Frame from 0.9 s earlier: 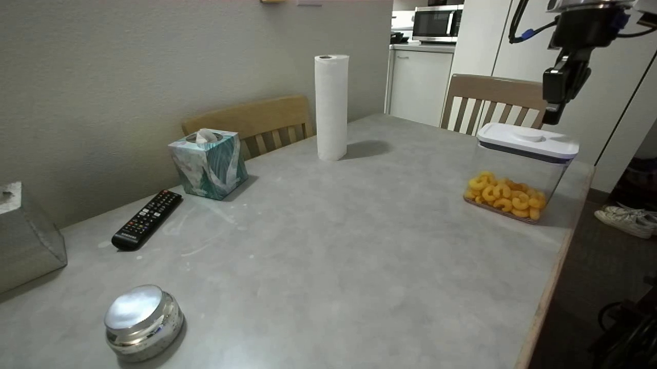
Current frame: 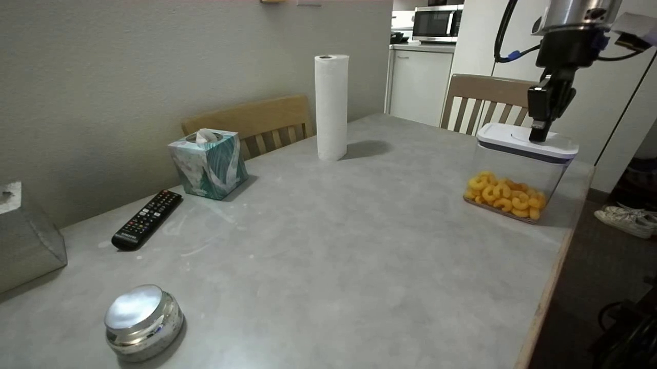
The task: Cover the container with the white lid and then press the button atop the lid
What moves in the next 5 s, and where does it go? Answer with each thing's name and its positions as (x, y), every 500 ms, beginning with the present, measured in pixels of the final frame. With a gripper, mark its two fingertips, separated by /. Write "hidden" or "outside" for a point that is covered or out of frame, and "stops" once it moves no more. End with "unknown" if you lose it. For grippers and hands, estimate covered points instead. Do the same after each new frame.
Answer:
gripper: (536, 141)/(536, 141) (525, 144)/(524, 144) (525, 137)/(524, 137) (532, 126)/(531, 126) (536, 124)/(536, 124) (535, 125)/(535, 125) (527, 130)/(527, 130) (517, 134)/(517, 134) (516, 137)/(516, 137) (524, 122)/(522, 122) (535, 93)/(535, 93)

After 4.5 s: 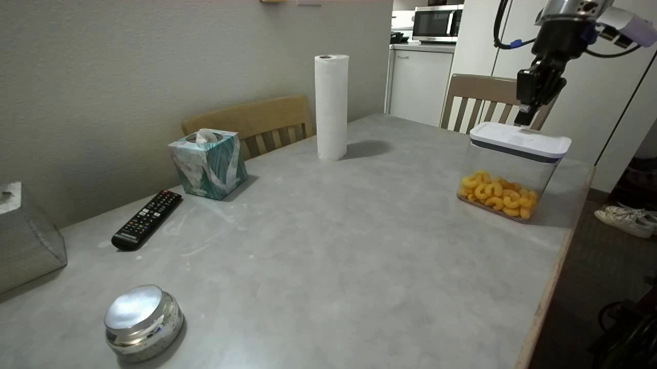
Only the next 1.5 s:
gripper: (523, 125)/(521, 124) (535, 94)/(534, 94) (548, 85)/(540, 85) (600, 98)/(572, 97)

